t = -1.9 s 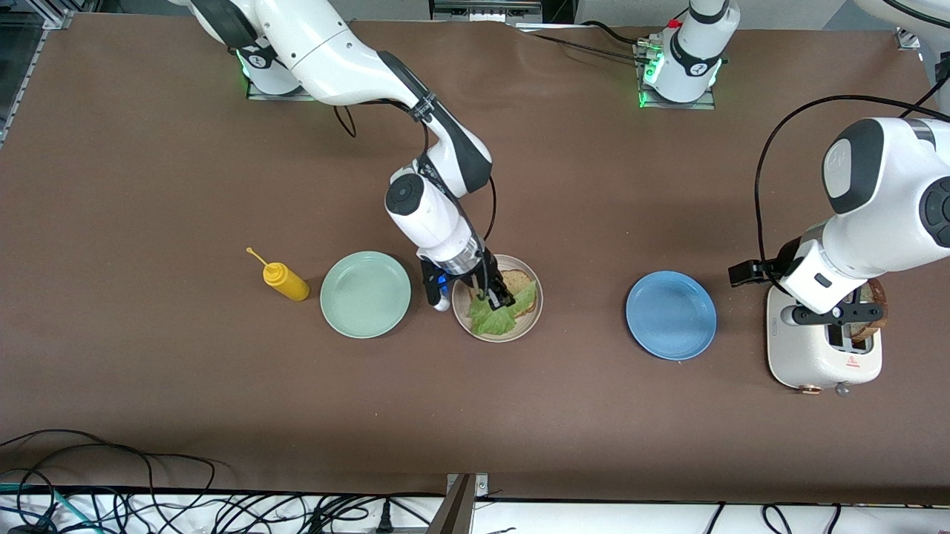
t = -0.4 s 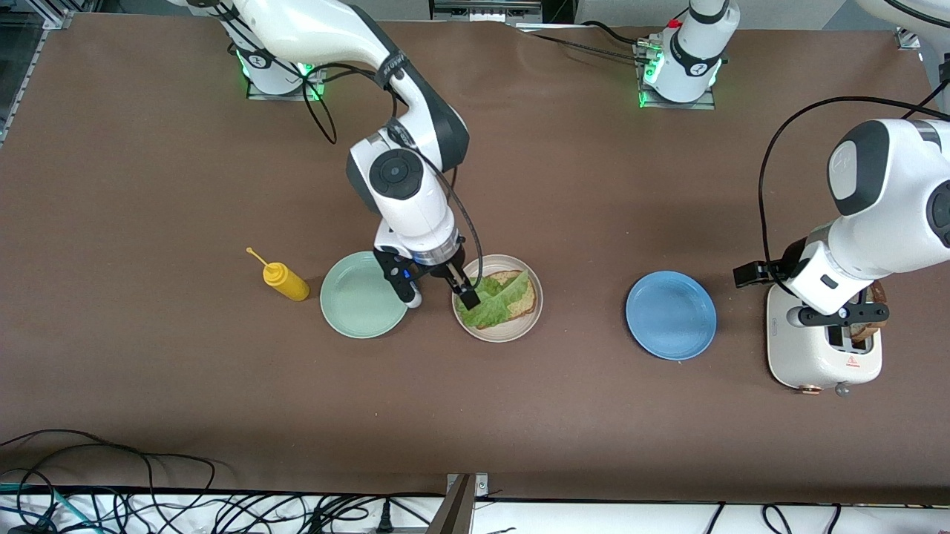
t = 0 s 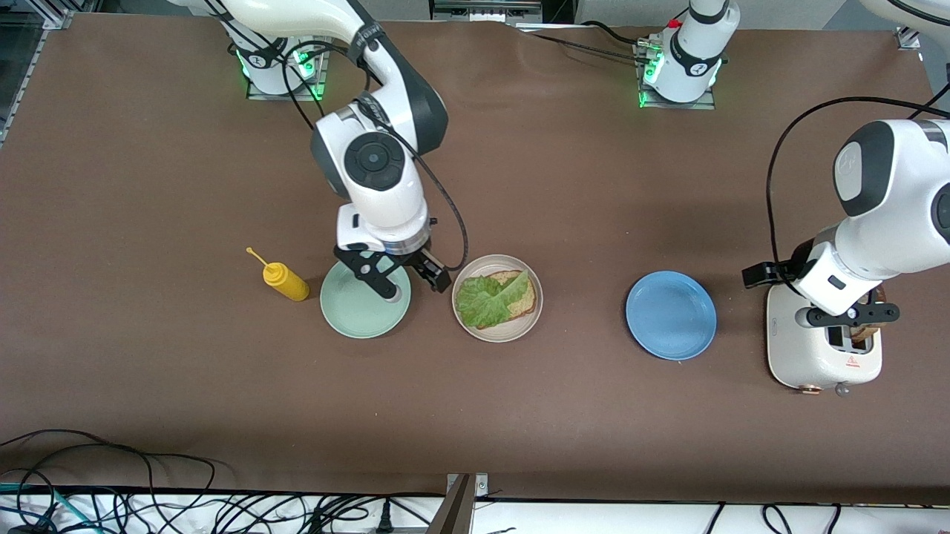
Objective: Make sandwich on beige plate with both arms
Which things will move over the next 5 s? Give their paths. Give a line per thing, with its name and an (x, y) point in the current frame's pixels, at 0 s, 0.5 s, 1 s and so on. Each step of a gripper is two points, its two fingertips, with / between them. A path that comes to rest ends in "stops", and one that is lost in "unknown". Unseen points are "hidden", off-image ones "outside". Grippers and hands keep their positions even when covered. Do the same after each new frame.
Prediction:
bread slice: (862, 314) (862, 314) (862, 314) (864, 316) (864, 315) (865, 314) (869, 312) (880, 313) (874, 314) (820, 313) (778, 314)
robot's left gripper: (749, 282)/(800, 279) (786, 283)/(840, 283) (833, 290)/(888, 297) (841, 301)/(895, 312) (849, 301)/(893, 310) (859, 305)/(870, 308) (872, 308)/(879, 309) (894, 305)/(900, 306) (896, 304)/(902, 305) (830, 305)/(834, 305) (790, 308)/(794, 307)
robot's right gripper: (399, 257)/(434, 286) (319, 256)/(366, 273) (196, 250)/(248, 250) (155, 255)/(196, 236) (166, 275)/(193, 243) (209, 301)/(229, 265) (239, 310)/(257, 275) (274, 306)/(288, 269) (279, 309)/(292, 271) (297, 305)/(305, 277) (299, 302)/(302, 294)

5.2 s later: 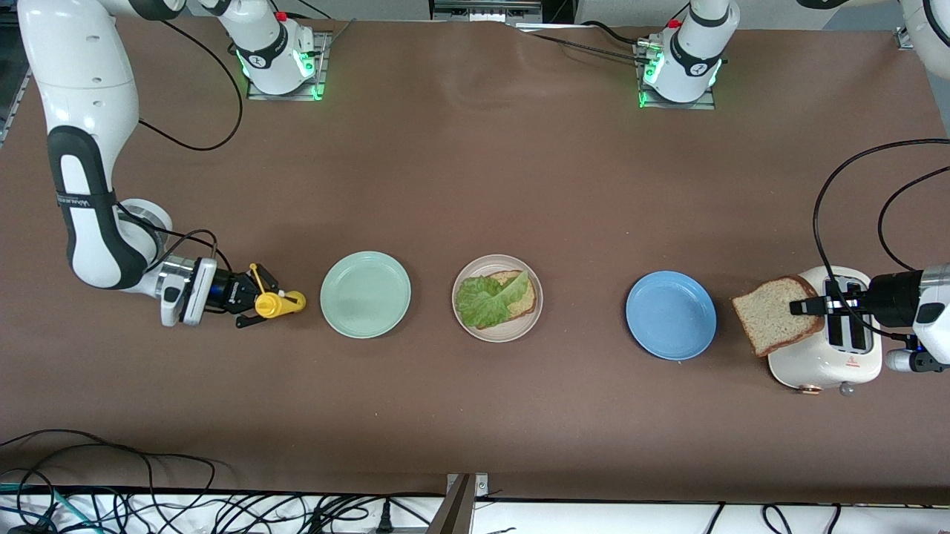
yellow mustard bottle: (279, 303) (295, 322) (341, 321) (381, 317) (401, 300) (406, 300) (378, 325) (308, 351) (272, 347) (247, 336) (264, 306)
bread slice: (778, 314) (778, 314) (778, 314) (778, 314) (778, 314) (778, 314) (778, 314) (777, 314) (755, 314) (728, 314) (689, 314)
robot's left gripper: (791, 308)/(794, 307) (791, 307)/(794, 307) (792, 307)/(795, 307) (792, 307)/(795, 307) (792, 307)/(795, 307) (792, 307)/(795, 307) (792, 307)/(795, 307) (790, 307)/(793, 307) (772, 307)/(775, 307) (743, 308)/(746, 307) (700, 307)/(703, 307)
robot's right gripper: (295, 309)/(297, 301) (304, 329)/(306, 323) (339, 332)/(342, 326) (363, 320)/(366, 314) (390, 306)/(391, 301) (394, 305)/(394, 300) (360, 324)/(363, 318) (292, 348)/(297, 342) (251, 358)/(256, 352) (255, 345)/(259, 339) (280, 314)/(283, 309)

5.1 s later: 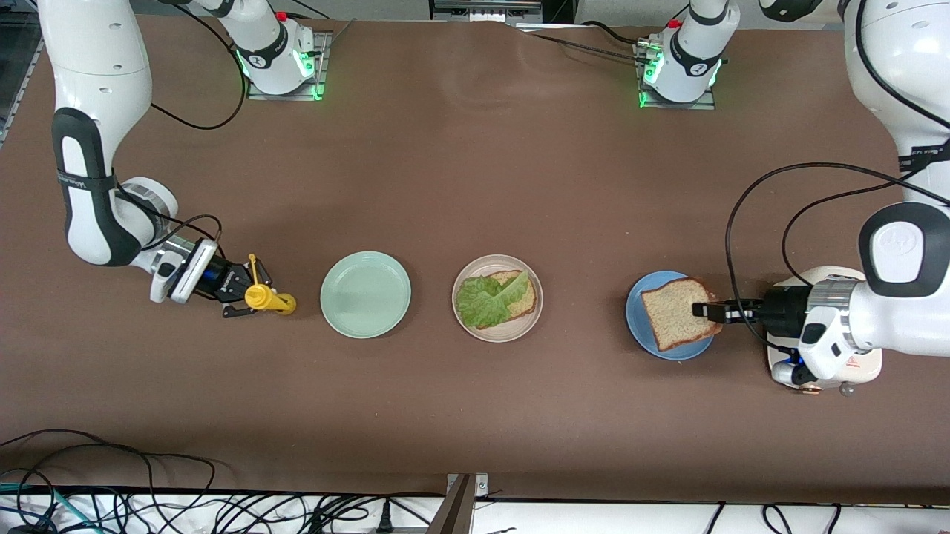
yellow mustard bottle: (269, 300) (285, 292) (291, 295) (296, 298) (299, 303) (285, 304) stops
bread slice: (681, 314) (660, 316) (632, 314) (598, 316) (550, 322) (514, 318) (498, 308) (493, 306) (489, 304) (493, 306) (499, 308)
robot's left gripper: (693, 308)/(696, 308) (671, 311)/(674, 310) (649, 311)/(652, 310) (611, 315)/(613, 313) (562, 317)/(564, 315) (526, 312)/(528, 310) (508, 303)/(510, 301) (497, 296)/(499, 295) (495, 298)/(499, 295) (502, 309)/(519, 294) (527, 319)/(546, 304)
robot's right gripper: (284, 309)/(286, 303) (299, 301)/(301, 296) (309, 302)/(311, 297) (311, 309)/(314, 303) (313, 312)/(315, 307) (296, 314)/(299, 309) (285, 324)/(300, 297) (250, 321)/(273, 286) (245, 304)/(268, 269) (224, 290)/(246, 254) (187, 289)/(213, 258)

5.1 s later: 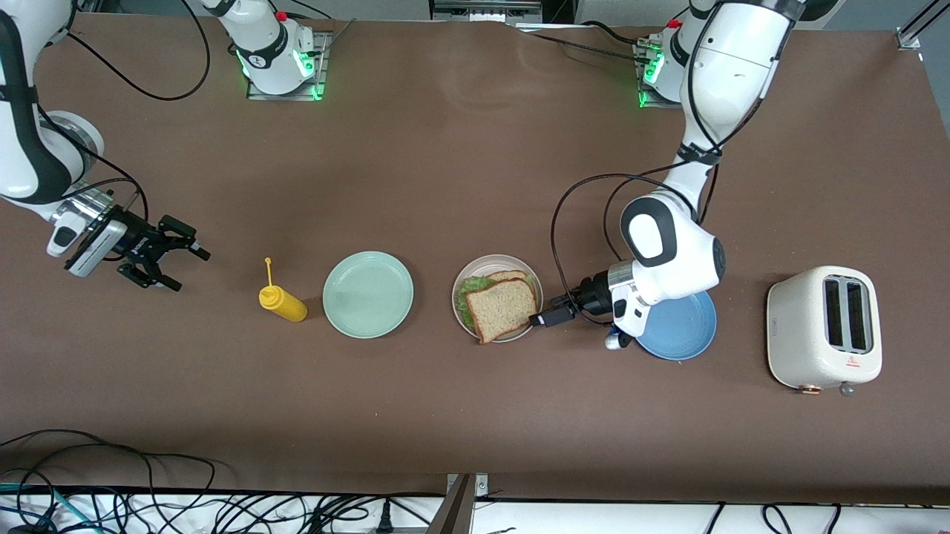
robot's left gripper: (530, 320)/(550, 304) (570, 309)/(596, 294) (606, 300)/(639, 290) (665, 287)/(705, 279) (698, 274)/(744, 270) (731, 244)/(783, 242) (760, 203)/(817, 205) (780, 173)/(841, 175) (779, 167)/(842, 172) (787, 173)/(849, 176) (787, 177)/(849, 178)
robot's right gripper: (181, 287)/(208, 258) (152, 274)/(188, 255) (135, 250)/(178, 240) (119, 208)/(169, 205) (93, 180)/(150, 183) (76, 205)/(136, 208) (72, 204)/(132, 202) (57, 199)/(118, 193) stops

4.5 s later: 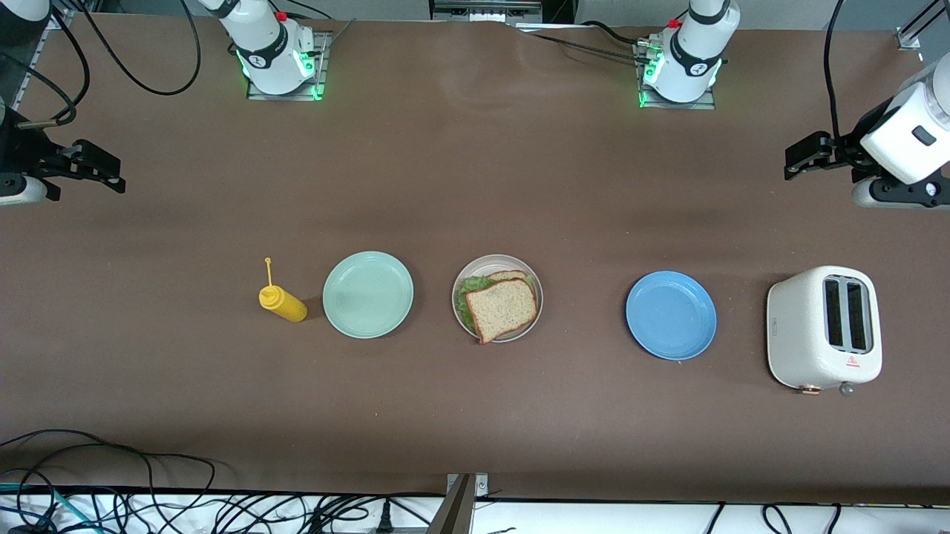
robot's left gripper: (787, 174)/(850, 177) (787, 178)/(849, 178) (786, 181)/(847, 182) (775, 190)/(835, 190) (771, 196)/(830, 197) (779, 192)/(839, 193) (792, 192)/(853, 191) stops

